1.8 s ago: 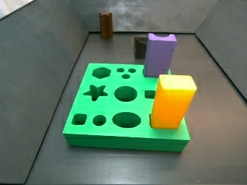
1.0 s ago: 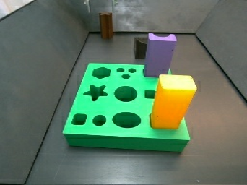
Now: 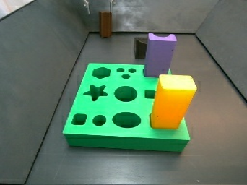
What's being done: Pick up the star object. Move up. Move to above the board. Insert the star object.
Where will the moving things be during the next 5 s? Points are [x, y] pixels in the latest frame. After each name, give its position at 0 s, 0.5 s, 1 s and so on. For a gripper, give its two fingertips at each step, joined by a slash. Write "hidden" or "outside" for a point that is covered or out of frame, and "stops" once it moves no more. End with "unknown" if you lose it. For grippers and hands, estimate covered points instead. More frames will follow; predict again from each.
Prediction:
brown star peg: [105, 24] [105, 25] [104, 25] [102, 25] [101, 24] [103, 19] [104, 12] [105, 4] hidden hidden hidden
gripper: [111, 12]/[91, 14] [111, 14]/[92, 15] [111, 18]/[92, 19] [105, 21]/[96, 21] [106, 20]/[97, 20] [107, 19]/[98, 20] [106, 9]/[97, 10] outside outside outside outside

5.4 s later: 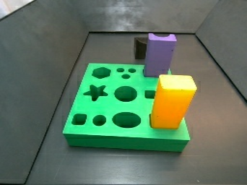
brown star peg: hidden hidden hidden [101, 5] [96, 25] [91, 46] [87, 63] [85, 68] [83, 72] [82, 77] [82, 83]
green shape board: [127, 106] [127, 106] [127, 106] [127, 106] [127, 106] [127, 106] [126, 106] [123, 106] [120, 106] [118, 106] [117, 108]
purple arch block: [159, 55] [159, 55] [159, 55] [159, 55] [159, 55] [159, 55] [159, 55] [157, 56] [155, 56] [154, 56] [153, 57]
yellow rectangular block: [173, 102] [173, 102] [173, 102] [173, 102] [173, 102] [173, 102] [172, 102] [167, 102] [162, 102] [160, 103] [160, 104]
gripper: outside outside outside outside [105, 20]/[87, 17] [92, 45]/[77, 41] [92, 63]/[79, 58] [92, 69]/[80, 64] [98, 69]/[86, 64] [84, 80]/[73, 73] [86, 88]/[76, 81]

